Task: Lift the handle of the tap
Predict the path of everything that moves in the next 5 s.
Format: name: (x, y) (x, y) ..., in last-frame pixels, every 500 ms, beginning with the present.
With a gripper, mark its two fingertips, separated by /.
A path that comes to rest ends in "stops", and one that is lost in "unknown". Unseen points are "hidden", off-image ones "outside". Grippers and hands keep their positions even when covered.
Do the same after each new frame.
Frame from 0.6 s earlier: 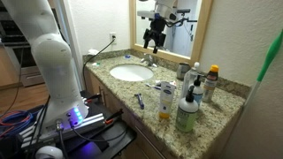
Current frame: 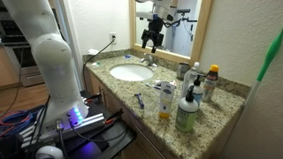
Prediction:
gripper: (153, 53)/(144, 49) (140, 47)/(132, 44) (142, 48)/(133, 45) (146, 41)/(138, 40) (147, 41)/(140, 39) (150, 38)/(143, 37) (151, 47)/(144, 45) (150, 52)/(143, 50) (149, 58)/(143, 56) (147, 59)/(144, 57) (146, 58)/(144, 57)

